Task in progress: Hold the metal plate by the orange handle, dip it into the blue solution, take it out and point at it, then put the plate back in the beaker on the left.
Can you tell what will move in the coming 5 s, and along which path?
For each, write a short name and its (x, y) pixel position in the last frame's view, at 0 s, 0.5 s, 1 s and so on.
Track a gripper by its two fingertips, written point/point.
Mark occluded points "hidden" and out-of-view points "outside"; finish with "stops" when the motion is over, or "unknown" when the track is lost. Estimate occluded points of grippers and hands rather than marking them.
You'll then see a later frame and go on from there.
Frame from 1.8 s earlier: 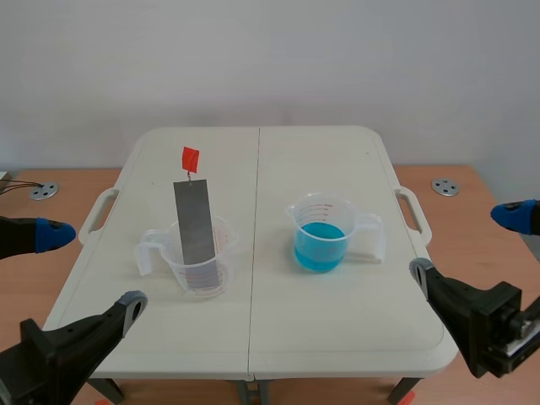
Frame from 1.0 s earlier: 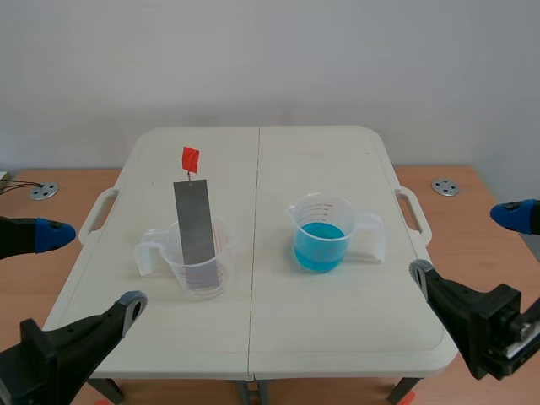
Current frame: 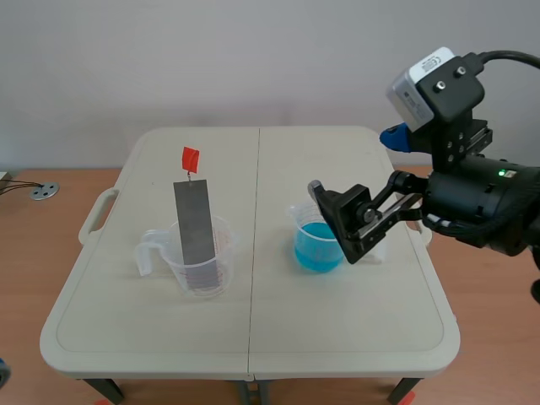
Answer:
metal plate with orange handle: (196, 228) (196, 228) (196, 228) (196, 228) (196, 228) (195, 229) (190, 229) (182, 228) (175, 227) (176, 207) (222, 153)
robot's left gripper: (3, 368)/(3, 368) outside outside outside outside outside outside outside outside outside outside
robot's right gripper: (322, 185)/(391, 141) (255, 189)/(313, 152) (201, 182)/(255, 146) (166, 187)/(220, 152) (170, 181)/(214, 150) (158, 189)/(188, 164) (168, 178)/(177, 171) (156, 177)/(157, 176) (152, 182)/(154, 181) (164, 148)/(165, 147) (222, 79)/(224, 78)

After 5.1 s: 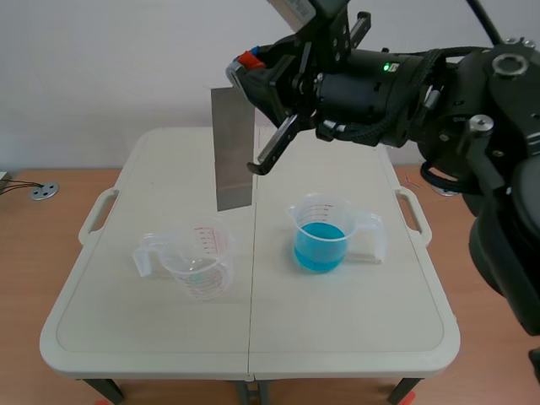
metal plate with orange handle: (234, 141) (312, 110) (328, 133) (331, 137) (333, 136) (337, 136) (337, 135) (336, 135) (335, 136) (334, 146) (330, 169)
robot's left gripper: outside outside (111, 202)/(111, 202) (204, 209)/(204, 209) (255, 208)/(255, 208) (277, 200)/(277, 200) (278, 198)/(278, 198) (249, 197)/(249, 197) (139, 204)/(139, 204) (16, 268)/(16, 268) outside
robot's right gripper: (240, 67)/(242, 65) (331, 33)/(332, 32) (355, 66)/(357, 65) (354, 66)/(356, 65) (354, 66)/(355, 65) (354, 66)/(355, 64) (354, 66)/(355, 64) (354, 65)/(355, 64) (354, 65)/(355, 64) (354, 82)/(356, 81) (347, 121)/(349, 120)

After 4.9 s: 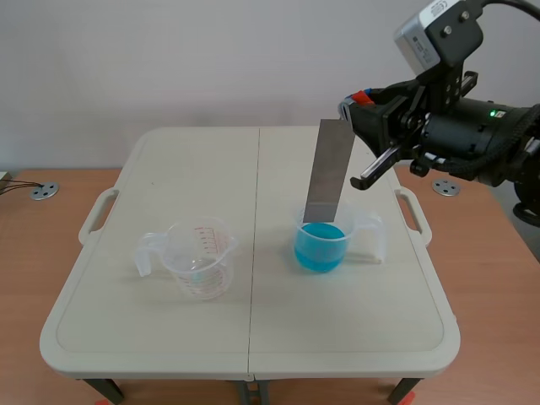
metal plate with orange handle: (331, 165) (329, 185) (328, 205) (327, 213) (327, 213) (327, 213) (327, 213) (328, 208) (333, 177) (340, 141) (340, 117)
robot's left gripper: outside outside outside outside outside outside outside outside outside (10, 265)/(10, 265) (130, 176)/(130, 176)
robot's right gripper: (350, 107)/(351, 106) (340, 160)/(341, 159) (337, 170)/(338, 169) (337, 169)/(338, 168) (337, 169)/(338, 168) (337, 169)/(338, 168) (337, 169)/(338, 168) (337, 169)/(338, 168) (346, 126)/(347, 124) (358, 75)/(360, 74) (359, 46)/(360, 45)

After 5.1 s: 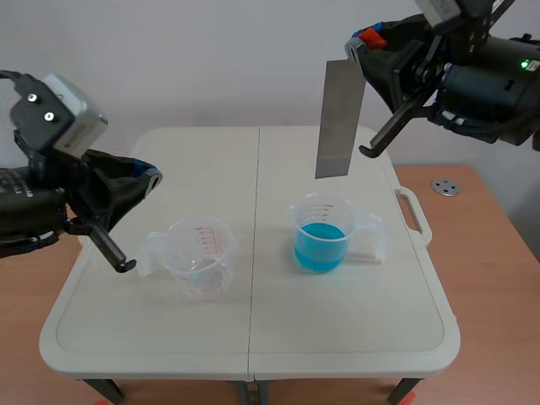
metal plate with orange handle: (340, 112) (338, 109) (337, 106) (337, 106) (337, 106) (337, 111) (338, 116) (337, 113) (289, 118) (221, 103) (167, 127)
robot's left gripper: (151, 176)/(151, 176) (233, 178)/(233, 178) (276, 176)/(276, 176) (303, 170)/(303, 170) (306, 169)/(306, 169) (213, 180)/(213, 180) (100, 192)/(100, 192) outside outside outside outside
robot's right gripper: (359, 41)/(360, 39) (359, 30)/(360, 28) (359, 30)/(360, 29) (359, 30)/(360, 29) (359, 30)/(360, 29) (358, 40)/(359, 39) (358, 40)/(359, 38) (357, 38)/(359, 37) (311, 39)/(313, 37) (230, 17)/(232, 15) (162, 37)/(163, 35)

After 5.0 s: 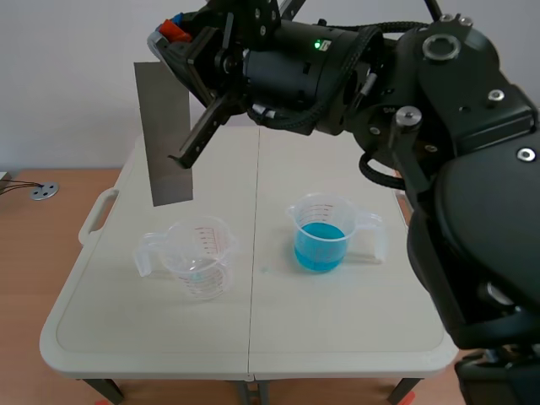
metal plate with orange handle: (167, 127) (159, 145) (171, 175) (183, 205) (194, 235) (198, 236) (198, 232) (198, 226) stops
robot's left gripper: outside outside outside outside outside outside outside outside outside/(21, 371) outside/(63, 279) (75, 174)/(139, 234)
robot's right gripper: (162, 37)/(163, 35) (147, 58)/(149, 57) (160, 105)/(161, 103) (171, 150)/(173, 148) (189, 181)/(190, 180) (193, 183)/(194, 181) (185, 190)/(201, 174) (164, 205)/(215, 153) (199, 181)/(256, 129) (310, 201)/(371, 148) (389, 233)/(460, 174)

